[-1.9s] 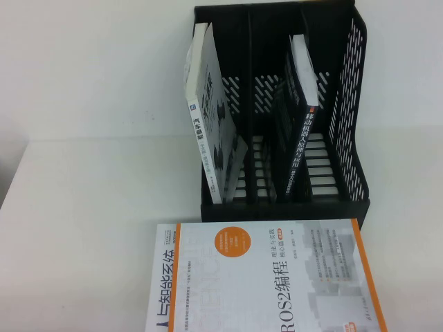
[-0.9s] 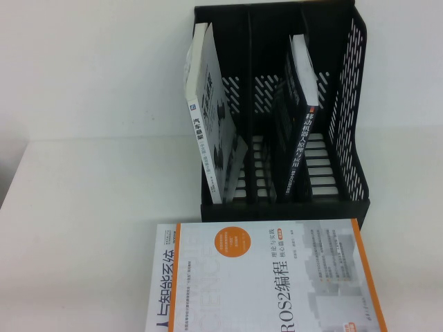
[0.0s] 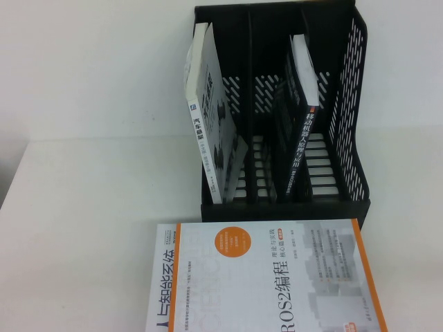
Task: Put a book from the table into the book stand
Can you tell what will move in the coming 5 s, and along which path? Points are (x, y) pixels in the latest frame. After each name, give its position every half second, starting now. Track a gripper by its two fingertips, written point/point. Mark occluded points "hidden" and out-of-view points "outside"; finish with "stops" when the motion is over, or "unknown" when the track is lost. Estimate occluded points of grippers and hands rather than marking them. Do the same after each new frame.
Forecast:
white and orange ROS2 book: (273, 284) (273, 284) (273, 284) (273, 284) (273, 284) (273, 284) (273, 284) (268, 283) (244, 282) (236, 282) (220, 284)
robot's left gripper: outside outside outside (106, 276)/(106, 276) (121, 273)/(121, 273) (125, 261)/(126, 261) (126, 261)/(126, 261) (126, 261)/(126, 261) (125, 261)/(126, 261) (99, 289)/(99, 289) (106, 284)/(106, 284)
robot's right gripper: outside outside outside outside (405, 276)/(405, 276) (386, 291)/(386, 291) (382, 284)/(382, 284) (378, 289)/(379, 288) (338, 279)/(338, 279) (342, 283)/(342, 283) (321, 285)/(321, 285)

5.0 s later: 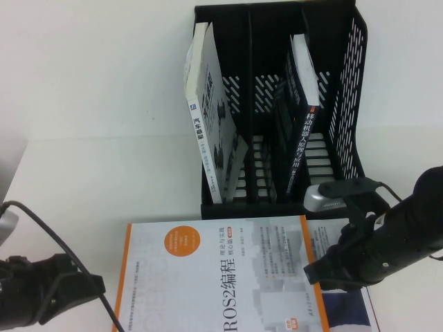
white and orange ROS2 book: (220, 284) (209, 283) (204, 282) (200, 283) (193, 283) (190, 282) (174, 274) (144, 250) (148, 211) (257, 151) (330, 92)
robot's left gripper: (106, 284)/(106, 284) (99, 256)/(102, 253) (98, 276)/(111, 247) (110, 292)/(120, 260) (136, 293)/(147, 263) (144, 278)/(146, 273) (131, 258)/(134, 253) (107, 232)/(111, 228) (103, 187)/(108, 184) (231, 98)/(238, 95) (296, 22)/(304, 18)
robot's right gripper: (321, 285)/(321, 285) (308, 281)/(308, 281) (303, 280)/(303, 280) (299, 280)/(299, 280) (290, 282)/(291, 282) (288, 282)/(289, 282) (304, 281)/(305, 281) (362, 239)/(363, 239) (411, 211)/(412, 211) outside outside

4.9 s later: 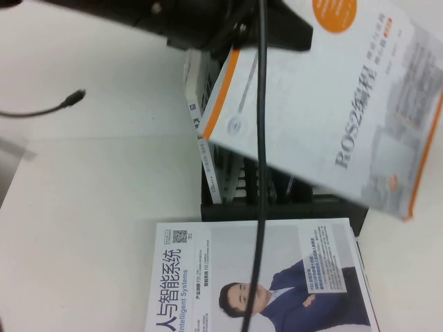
white and orange ROS2 book: (336, 93) (306, 88) (285, 87) (297, 101) (302, 109) (306, 114) (308, 115) (309, 115) (309, 113) (312, 107) (317, 102)
dark navy book: (295, 116) (278, 116) (263, 116) (262, 116) (262, 116) (256, 117) (258, 117) (262, 116) stops
robot's left gripper: (297, 33)/(305, 29) (269, 36)/(277, 32) (265, 41)/(273, 37) (284, 65)/(293, 63) (287, 84)/(295, 82) (293, 93)/(301, 91) (292, 70)/(321, 65) (297, 71)/(315, 69) (305, 65)/(312, 64) (305, 57)/(312, 57) (293, 7)/(332, 9)
robot's right gripper: outside outside outside outside outside outside outside (441, 230)/(442, 229) (440, 226)/(441, 226) (441, 229)/(441, 228) (436, 202)/(437, 202)

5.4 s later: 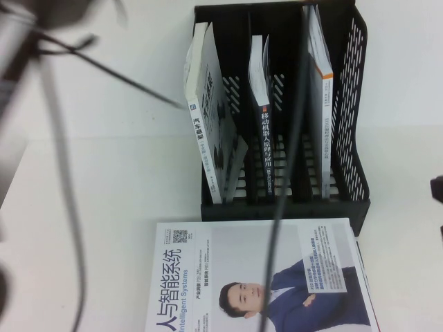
robot's left gripper: outside outside (81, 132)/(82, 132) (67, 188)/(67, 188) outside outside outside outside stops
robot's right gripper: (437, 188)/(437, 188) outside outside outside outside outside outside outside outside outside outside

